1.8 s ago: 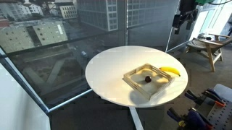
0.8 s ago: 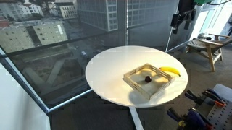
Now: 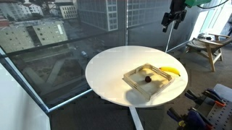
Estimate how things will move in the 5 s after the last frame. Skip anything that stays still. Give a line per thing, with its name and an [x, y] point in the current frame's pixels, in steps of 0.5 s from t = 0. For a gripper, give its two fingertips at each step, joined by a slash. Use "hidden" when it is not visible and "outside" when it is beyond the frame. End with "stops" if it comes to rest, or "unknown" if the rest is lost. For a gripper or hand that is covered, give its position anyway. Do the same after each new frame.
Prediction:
gripper: [175, 30]/[165, 32] [168, 30]/[158, 31] [164, 31]/[154, 32] [166, 30]/[156, 31] [166, 29]/[156, 31] [164, 31]/[155, 33] [161, 36]/[151, 38] [156, 39]/[147, 41] [155, 43]/[146, 45] [155, 46]/[147, 49] [155, 51]/[147, 54]

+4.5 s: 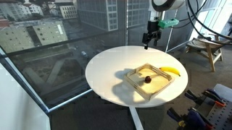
gripper: [155, 46]/[147, 49] [156, 50]/[147, 54] [155, 54]/[147, 57] [154, 57]/[146, 60] [154, 57]/[146, 61] [154, 57]/[146, 61] [154, 57]/[146, 61] [154, 59]/[146, 62] [154, 62]/[146, 65] [154, 64]/[146, 68] [153, 66]/[145, 70]

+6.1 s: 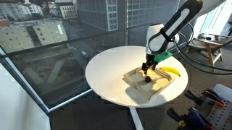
gripper: [153, 70]/[146, 74] [154, 71]/[146, 75] [153, 73]/[146, 77] [153, 74]/[146, 78] [152, 74]/[145, 78] [152, 75]/[145, 79] [152, 76]/[145, 79] [150, 77]/[146, 79] [150, 76]/[146, 79] [150, 75]/[145, 78] [150, 73]/[145, 76]

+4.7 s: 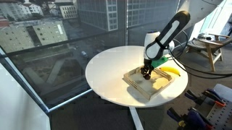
dark red plum: [147, 77] [148, 75] [148, 73] [149, 70] [150, 68] [153, 66] [156, 64] [158, 62] [159, 60] [159, 59] [160, 58]
gripper: [149, 74]/[145, 77] [150, 73]/[145, 75] [150, 70]/[146, 72] [151, 68]/[147, 70] [153, 66]/[148, 69] [155, 64]/[151, 67] [158, 62]/[153, 64] [160, 60]/[155, 62] [162, 58]/[157, 61] [161, 57]/[156, 59] [162, 56]/[157, 58]

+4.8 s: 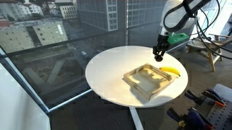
dark red plum: [159, 58] [161, 57] [164, 57] [166, 57] [167, 57] [168, 56] [170, 56] stops
gripper: [162, 57]/[156, 59] [164, 56]/[159, 58] [167, 56]/[161, 57] [169, 56]/[164, 58] [170, 56]/[164, 57] [171, 56]/[165, 57] [173, 55]/[167, 56] stops

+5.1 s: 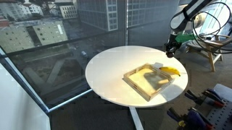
dark red plum: [170, 55] [171, 53] [171, 53] [171, 52] [172, 53] [172, 54] [172, 55] [171, 57] [171, 58] [171, 60] [171, 62]
gripper: [173, 54]/[167, 55] [174, 53]/[168, 54] [174, 52]/[168, 53] [174, 52]/[169, 53] [175, 53]/[169, 53] [175, 54]/[169, 55] [175, 55]/[169, 56] [174, 57]/[169, 57] [174, 58]/[168, 59] [174, 60]/[169, 61] [174, 61]/[169, 62]

